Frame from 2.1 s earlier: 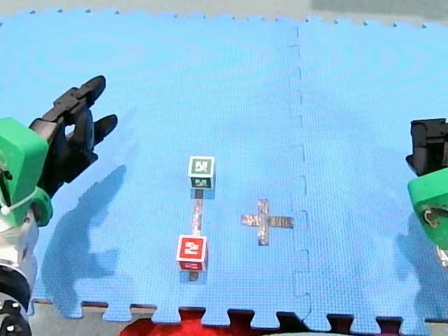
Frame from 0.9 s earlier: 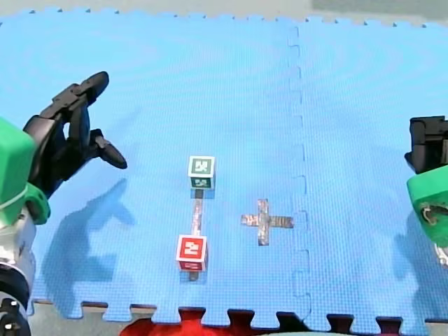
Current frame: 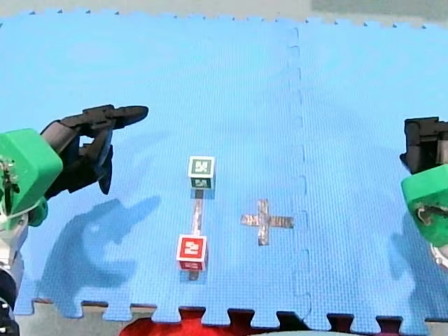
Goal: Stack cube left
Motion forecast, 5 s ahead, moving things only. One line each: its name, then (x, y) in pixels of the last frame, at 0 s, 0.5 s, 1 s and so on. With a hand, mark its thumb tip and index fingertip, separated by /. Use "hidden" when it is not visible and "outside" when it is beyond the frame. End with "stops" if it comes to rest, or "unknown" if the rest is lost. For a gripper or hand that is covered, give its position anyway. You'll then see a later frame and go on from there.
left robot hand: (106, 192)/(146, 111) (127, 154)/(158, 128) (144, 172)/(162, 134) (152, 188)/(170, 146) (161, 219)/(187, 180) (167, 236)/(195, 195) (181, 247)/(205, 203) (193, 252)/(210, 202) (188, 256)/(208, 197) (179, 258)/(204, 199) (169, 259)/(198, 201)
right robot hand: (402, 158)/(414, 152) (391, 155)/(402, 149) (387, 153)/(398, 148) (390, 151)/(401, 146) (394, 148)/(406, 143) stops

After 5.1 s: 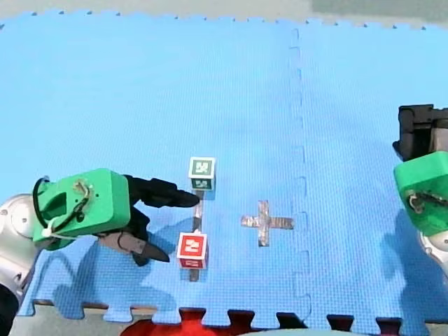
red cube with marker: (193, 251) (194, 251) (194, 251) (193, 254) (192, 255) (195, 253) (204, 243) (216, 209) (228, 155) (236, 132) (242, 145)
left robot hand: (167, 259)/(197, 201) (183, 264)/(205, 210) (190, 273)/(209, 226) (194, 278)/(211, 235) (196, 278)/(208, 236) (198, 275)/(210, 237) (204, 263)/(221, 227) (213, 229)/(233, 193) (223, 176)/(243, 138) (230, 153)/(250, 114) (237, 166)/(255, 127)
right robot hand: (395, 145)/(407, 140) (397, 142)/(409, 137) (399, 137)/(412, 133) (402, 133)/(415, 128) (404, 132)/(417, 127) (404, 133)/(417, 129) (398, 135)/(411, 131) (391, 139)/(403, 135) (388, 143)/(400, 139) stops

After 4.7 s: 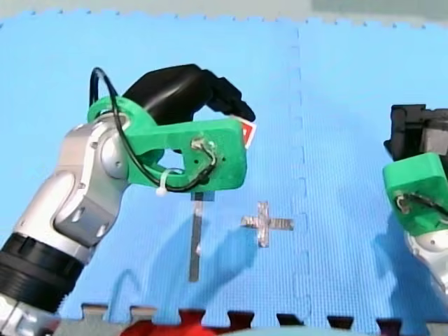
red cube with marker: (239, 135) (243, 150) (245, 156) (252, 161) (259, 171) (266, 188) (265, 194) (264, 200) (263, 204) (268, 203) (272, 203)
left robot hand: (232, 156)/(253, 118) (240, 171)/(257, 131) (245, 177)/(259, 137) (252, 182)/(266, 143) (259, 191)/(275, 153) (265, 208)/(282, 172) (264, 214)/(280, 178) (263, 219)/(278, 183) (263, 223)/(276, 187) (269, 220)/(281, 184) (274, 220)/(286, 185)
right robot hand: (386, 144)/(399, 140) (386, 141)/(398, 137) (382, 139)/(394, 134) (380, 137)/(393, 133) (381, 133)/(393, 129) (378, 128)/(391, 124) (378, 126)/(390, 122) (376, 127)/(389, 123) stops

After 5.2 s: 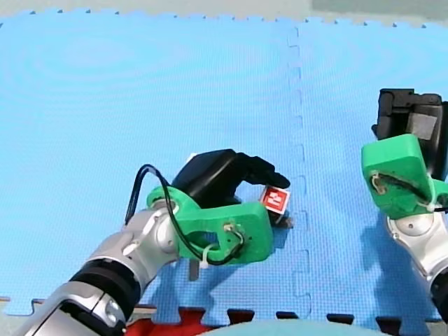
left robot hand: (276, 220)/(288, 185) (277, 223)/(287, 188) (277, 226)/(286, 192) (273, 228)/(286, 182) (266, 233)/(288, 161) (269, 225)/(291, 153) (268, 215)/(292, 146) (268, 206)/(295, 137) (252, 189)/(276, 113) (209, 161)/(222, 82) (190, 156)/(201, 87)
right robot hand: (374, 129)/(387, 125) (379, 126)/(391, 122) (383, 123)/(395, 118) (385, 121)/(398, 117) (391, 121)/(403, 118) (392, 123)/(405, 121) (389, 125)/(402, 122) (387, 126)/(399, 124) (386, 129)/(399, 126) (388, 133)/(400, 130) (387, 135)/(399, 131)

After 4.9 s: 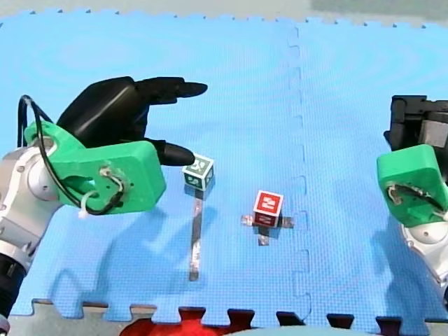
left robot hand: (193, 159)/(205, 87) (179, 146)/(187, 85) (168, 142)/(174, 83) (164, 145)/(170, 84) (172, 154)/(182, 91) (195, 169)/(206, 116) (204, 172)/(220, 125) (201, 171)/(219, 118) (185, 173)/(207, 111) (182, 171)/(202, 106) (194, 173)/(212, 121)
right robot hand: (386, 135)/(399, 131) (387, 136)/(400, 132) (390, 139)/(403, 136) (392, 140)/(404, 137) (394, 140)/(407, 138) (397, 137)/(409, 139) (399, 135)/(412, 142) (399, 136)/(412, 146) (399, 138)/(413, 152) (401, 139)/(414, 155) (401, 139)/(415, 161)

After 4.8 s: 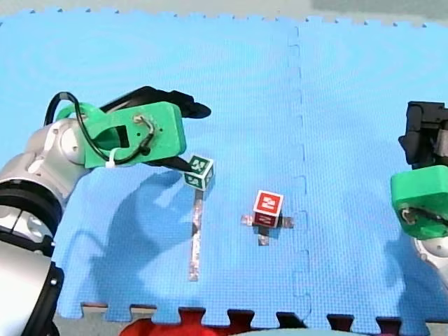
left robot hand: (190, 169)/(209, 112) (197, 179)/(216, 132) (199, 185)/(218, 144) (196, 187)/(215, 144) (193, 189)/(212, 144) (188, 190)/(206, 144) (188, 190)/(204, 138) (188, 191)/(205, 135) (191, 193)/(207, 138) (192, 194)/(210, 147) (192, 193)/(211, 151)
right robot hand: (401, 139)/(414, 158) (402, 139)/(416, 164) (402, 141)/(417, 169) (402, 143)/(417, 171) (401, 145)/(416, 173) (400, 146)/(415, 174) stops

